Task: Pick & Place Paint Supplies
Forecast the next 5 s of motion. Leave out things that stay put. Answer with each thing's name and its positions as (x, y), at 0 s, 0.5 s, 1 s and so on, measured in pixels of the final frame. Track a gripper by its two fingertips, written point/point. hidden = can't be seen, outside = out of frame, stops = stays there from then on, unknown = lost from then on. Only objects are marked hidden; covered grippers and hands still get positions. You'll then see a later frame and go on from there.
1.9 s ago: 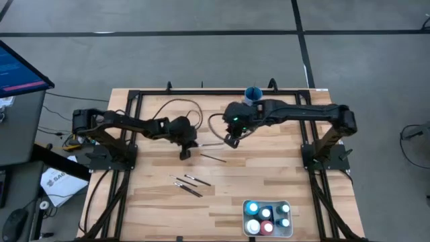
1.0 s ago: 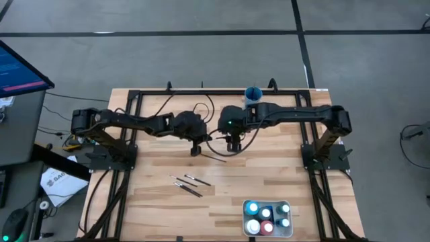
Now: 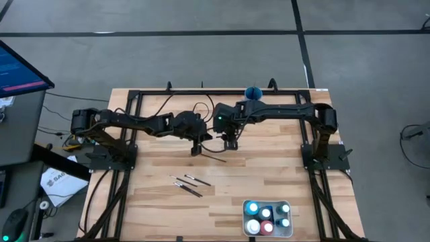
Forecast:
thin paintbrush: (224, 136) (224, 135) (225, 126) (230, 101) (234, 95) (230, 104) stops
robot's left gripper: (212, 138)/(212, 138) (212, 138)/(212, 138) (211, 129)/(211, 133) (205, 96)/(207, 103) (211, 93)/(211, 101) (224, 96)/(223, 103) (225, 97)/(224, 108) (226, 96)/(225, 108) (228, 95)/(227, 106) (229, 95)/(228, 106) (228, 99)/(228, 100)
robot's right gripper: (222, 138)/(221, 132) (222, 136)/(222, 135) (225, 130)/(225, 130) (233, 100)/(233, 99) (234, 98)/(234, 98) (230, 107)/(230, 106) (228, 108)/(228, 108) stops

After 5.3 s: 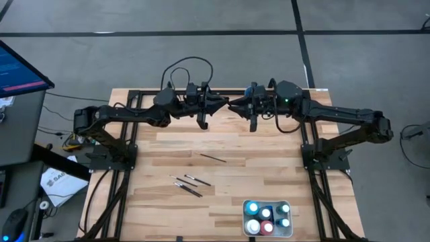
thin paintbrush: (230, 107) (230, 111) (229, 114) (229, 115) (229, 114) (230, 109) (241, 97) (264, 82) (262, 84) (256, 90) (254, 93)
robot's left gripper: (229, 101)/(229, 101) (230, 106)/(230, 106) (230, 110)/(230, 110) (230, 110)/(230, 110) (230, 111)/(230, 111) (230, 109)/(230, 110) (228, 106)/(229, 114) (218, 94)/(220, 102) (218, 93)/(219, 101) (216, 94)/(217, 102) (213, 111)/(214, 120)
robot's right gripper: (228, 106)/(229, 103) (234, 108)/(236, 99) (225, 110)/(227, 101) (224, 108)/(225, 100) (222, 109)/(223, 102) (222, 104)/(222, 104) (236, 90)/(236, 90) (268, 73)/(268, 73) (263, 74)/(263, 74) (257, 78)/(259, 76) (258, 80)/(264, 76)

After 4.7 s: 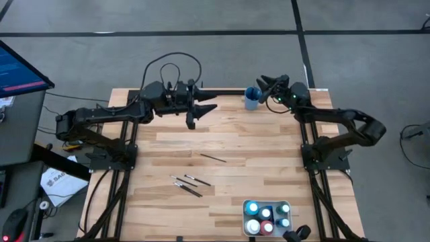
thin dark paintbrush: (211, 157) (211, 157) (211, 157) (211, 157) (211, 157) (213, 152) (221, 145) (224, 144) stops
robot's left gripper: (217, 96)/(217, 105) (206, 125)/(207, 134) (197, 140)/(198, 149) (197, 146)/(197, 155) (197, 151)/(197, 156) (198, 154)/(198, 154) (207, 146)/(207, 146) (209, 144)/(209, 144) stops
robot's right gripper: (257, 79)/(261, 76) (256, 89)/(262, 84) (250, 102)/(254, 98) (249, 105)/(252, 102) (247, 109)/(249, 106) (246, 111)/(248, 108) (237, 121)/(239, 116) (217, 141)/(216, 132) (217, 147)/(216, 140) stops

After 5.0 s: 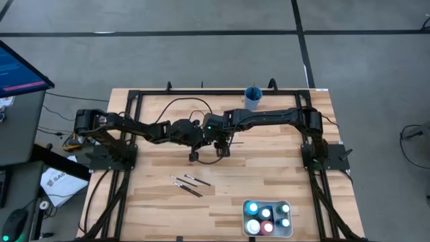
thin dark paintbrush: (226, 143) (228, 142) (228, 141) (231, 128) (239, 91) (249, 83) (248, 84) (248, 86) (250, 93) stops
robot's left gripper: (211, 144)/(211, 144) (212, 143)/(212, 143) (212, 143)/(212, 143) (212, 134)/(212, 139) (204, 115)/(206, 123) (204, 115)/(206, 122) (204, 116)/(206, 122) (204, 116)/(206, 122) (204, 116)/(206, 122) (199, 142)/(199, 150) (188, 162)/(187, 172)
robot's right gripper: (214, 146)/(214, 140) (215, 146)/(215, 141) (216, 143)/(216, 143) (219, 135)/(219, 134) (233, 79)/(233, 79) (244, 75)/(244, 75) (243, 74)/(243, 74) (242, 78)/(243, 77) (243, 78)/(246, 75) (255, 90)/(260, 84) (250, 113)/(253, 107)

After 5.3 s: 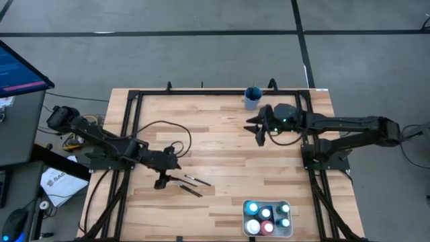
black paintbrush with silver ferrule: (198, 180) (198, 180) (198, 180) (198, 180) (198, 180) (198, 180) (198, 180) (198, 180) (205, 171) (215, 160) (222, 152)
robot's left gripper: (181, 169)/(179, 179) (186, 168)/(184, 178) (188, 170)/(186, 180) (189, 167)/(188, 178) (190, 165)/(189, 175) (189, 166)/(188, 176) (189, 169)/(188, 179) (187, 175)/(187, 177) (191, 173)/(191, 173) (206, 158)/(206, 158) (212, 153)/(212, 153)
robot's right gripper: (244, 126)/(246, 121) (240, 137)/(241, 132) (240, 136)/(241, 132) (240, 135)/(242, 132) (241, 136)/(242, 132) (241, 136)/(243, 132) (242, 137)/(243, 133) (242, 137)/(243, 133) (241, 136)/(243, 132) (230, 139)/(232, 131) (219, 153)/(219, 145)

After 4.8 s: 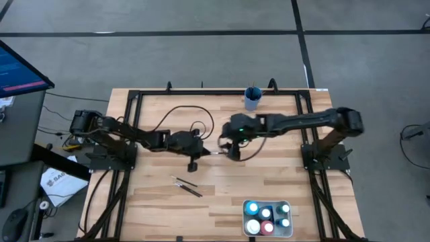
black paintbrush with silver ferrule: (221, 153) (223, 151) (224, 147) (224, 143) (222, 135) (219, 126) stops
robot's left gripper: (210, 154)/(210, 154) (212, 152)/(212, 152) (213, 152)/(213, 152) (213, 147)/(213, 151) (206, 121)/(208, 131) (213, 119)/(214, 130) (213, 118)/(213, 128) (213, 121)/(213, 128) (216, 120)/(216, 128) (215, 122)/(215, 125) (215, 125)/(215, 125)
robot's right gripper: (220, 147)/(221, 138) (219, 155)/(219, 148) (219, 152)/(219, 149) (219, 148)/(219, 147) (223, 128)/(223, 128) (216, 124)/(216, 124) (215, 128)/(215, 128) stops

